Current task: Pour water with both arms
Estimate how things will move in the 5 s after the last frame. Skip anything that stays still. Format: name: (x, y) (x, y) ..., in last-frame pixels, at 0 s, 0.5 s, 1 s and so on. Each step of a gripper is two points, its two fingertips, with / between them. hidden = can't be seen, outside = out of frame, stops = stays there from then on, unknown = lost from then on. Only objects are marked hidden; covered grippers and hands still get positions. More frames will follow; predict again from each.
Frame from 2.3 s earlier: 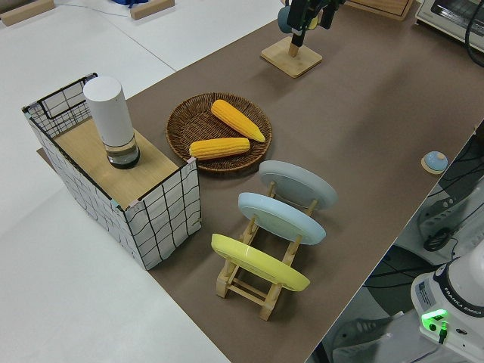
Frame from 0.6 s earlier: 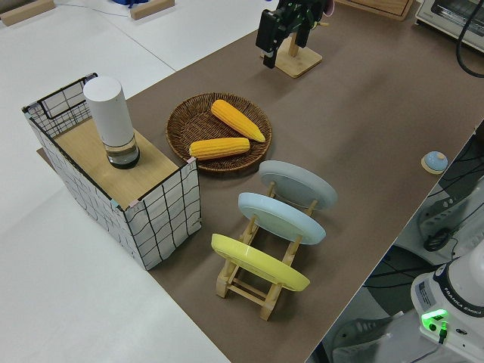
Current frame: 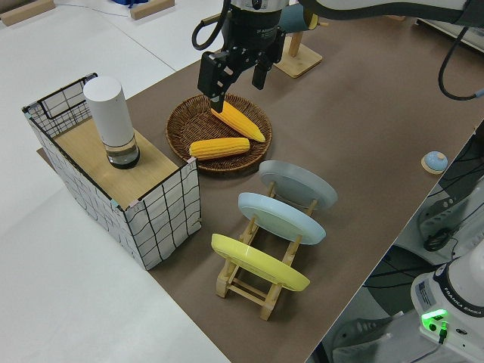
robot's left gripper: (252, 90)/(213, 112) (223, 115)/(178, 139) (176, 124)/(130, 149) (150, 111)/(107, 135) (140, 106)/(99, 130) (133, 109)/(93, 133) (131, 111)/(91, 135) (127, 115)/(95, 135) stops
robot's right gripper: outside outside outside outside outside/(329, 5) outside/(324, 2) outside/(322, 1) outside outside stops

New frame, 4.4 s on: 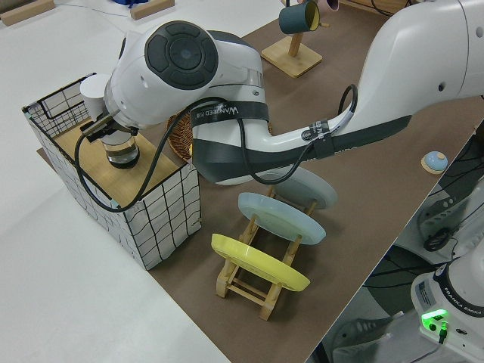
clear water bottle with white sleeve: (110, 123) (110, 123) (110, 122) (110, 122) (110, 120) (108, 115) (114, 102) (121, 89) (132, 75) (169, 57) (207, 40)
robot's left gripper: (124, 117)/(98, 133) (124, 117)/(98, 133) (124, 117)/(98, 133) (124, 117)/(98, 133) (123, 115)/(97, 131) (122, 110)/(95, 126) (124, 103)/(97, 119) (133, 88)/(106, 106) (151, 63)/(125, 80) (188, 33)/(165, 49) (228, 33)/(209, 48)

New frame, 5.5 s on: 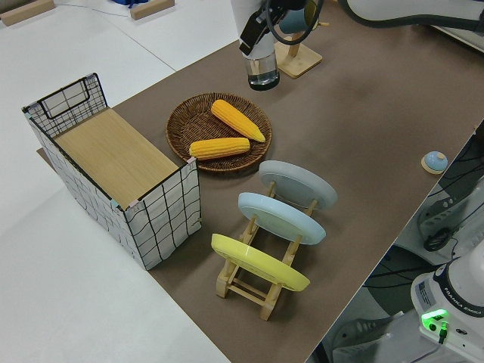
clear water bottle with white sleeve: (254, 37) (293, 70) (311, 90) (319, 104) (319, 104) (318, 105) (317, 105) (319, 105) (327, 101) (335, 97) (342, 97)
pink cup: hidden hidden hidden (339, 46) (328, 72) (317, 99) (309, 115) stops
robot's left gripper: (268, 40)/(252, 54) (304, 69)/(289, 85) (318, 91)/(305, 107) (323, 101)/(310, 116) (322, 102)/(309, 117) (322, 102)/(309, 117) (322, 103)/(309, 118) (321, 103)/(308, 118) (326, 101)/(313, 114) (337, 97)/(323, 108) (351, 93)/(336, 103)
robot's right gripper: outside outside (382, 9)/(382, 9) (352, 50)/(351, 50) (334, 86)/(333, 86) (327, 103)/(326, 103) (330, 107)/(320, 107) (336, 94)/(317, 94) (354, 40)/(342, 50) outside outside

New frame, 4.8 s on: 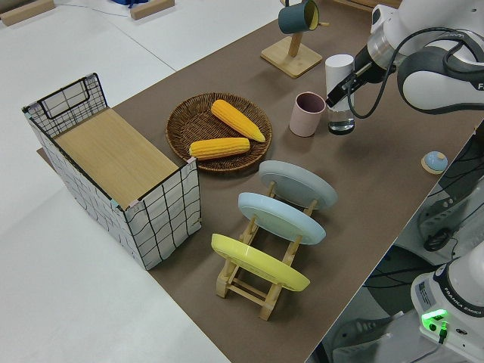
clear water bottle with white sleeve: (340, 95) (344, 100) (348, 105) (351, 111) (351, 112) stops
robot's left gripper: (347, 93)/(332, 103) (352, 101)/(337, 111) (354, 105)/(339, 115) (356, 110)/(342, 120) (353, 110)/(339, 119) (352, 112)/(338, 122) (361, 117)/(347, 127) (359, 116)/(345, 126) (353, 118)/(339, 128) (353, 115)/(340, 125) (356, 115)/(343, 125)

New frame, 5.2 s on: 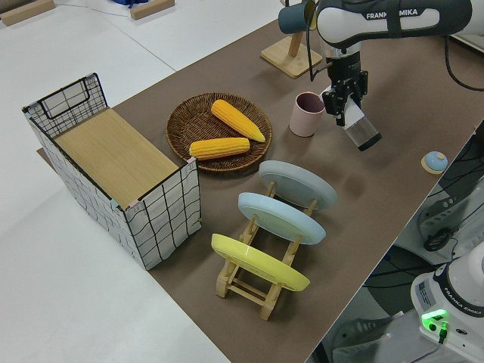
clear water bottle with white sleeve: (350, 115) (351, 113) (354, 108) (356, 101) (355, 103) (354, 105) (351, 105) (347, 104) (344, 103) (347, 104) (351, 106)
robot's left gripper: (356, 116)/(342, 125) (356, 114)/(343, 124) (360, 106)/(347, 116) (362, 103)/(348, 113) (360, 107)/(347, 117) (359, 106)/(345, 116) (355, 104)/(341, 114) (350, 104)/(337, 114) (350, 103)/(336, 113) (352, 104)/(339, 114) (356, 105)/(343, 116)

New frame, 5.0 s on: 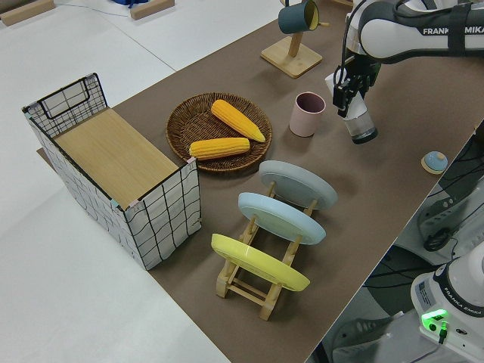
clear water bottle with white sleeve: (351, 106) (335, 100) (320, 94) (303, 85) (258, 51) (207, 49) (169, 68) (138, 93) (116, 114) (116, 120) (116, 126)
robot's left gripper: (356, 105)/(343, 116) (357, 105)/(344, 117) (339, 100)/(327, 111) (308, 84)/(296, 97) (268, 48)/(255, 61) (217, 48)/(200, 61) (168, 63)/(145, 78) (141, 98)/(113, 115) (129, 112)/(101, 128) (130, 121)/(104, 138) (129, 124)/(103, 141)

